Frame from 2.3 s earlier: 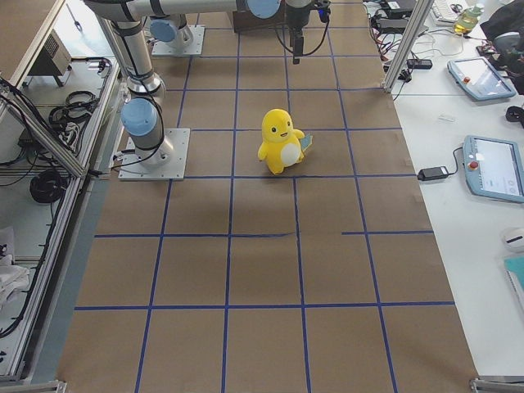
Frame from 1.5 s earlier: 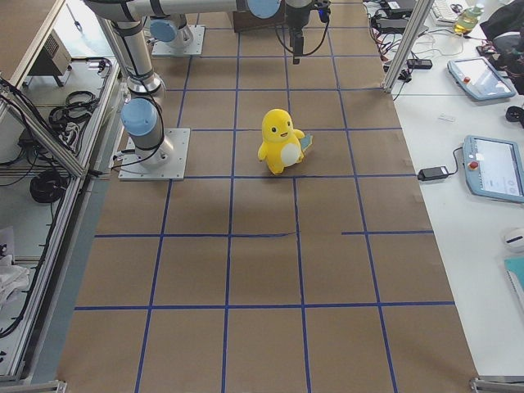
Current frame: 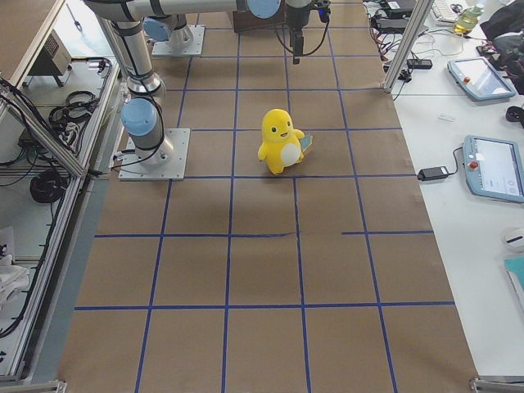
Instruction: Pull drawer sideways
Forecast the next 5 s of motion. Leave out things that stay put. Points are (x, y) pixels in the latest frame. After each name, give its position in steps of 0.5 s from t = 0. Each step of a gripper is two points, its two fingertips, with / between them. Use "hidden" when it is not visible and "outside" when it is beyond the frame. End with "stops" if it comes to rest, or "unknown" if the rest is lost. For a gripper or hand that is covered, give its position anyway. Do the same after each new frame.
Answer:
robot's left gripper: outside/(270, 14) outside/(270, 11) outside/(269, 8) outside/(270, 6) outside/(270, 5) stops

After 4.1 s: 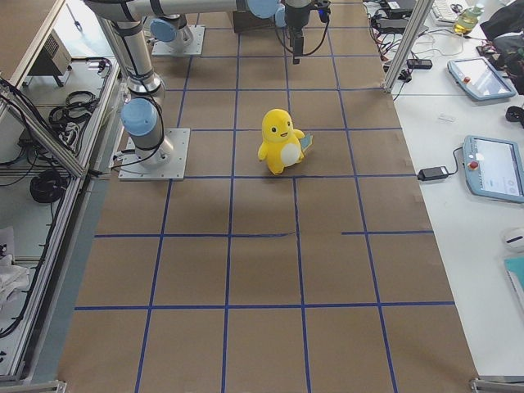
robot's left gripper: outside/(270, 2) outside/(270, 2) outside/(271, 2) outside/(271, 3) outside/(273, 5) (275, 4)/(273, 9) (275, 7)/(274, 12) (276, 9)/(275, 14) (277, 7)/(275, 15) stops

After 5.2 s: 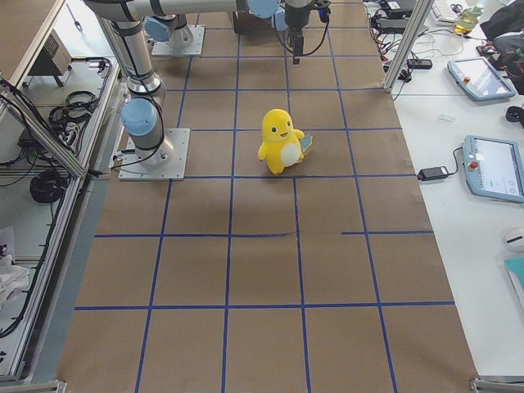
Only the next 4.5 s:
robot's left gripper: (276, 5)/(274, 13) (276, 6)/(274, 12) (276, 8)/(275, 14) (276, 9)/(275, 15) (279, 14)/(277, 24) (283, 12)/(279, 28) outside/(278, 3) outside outside outside

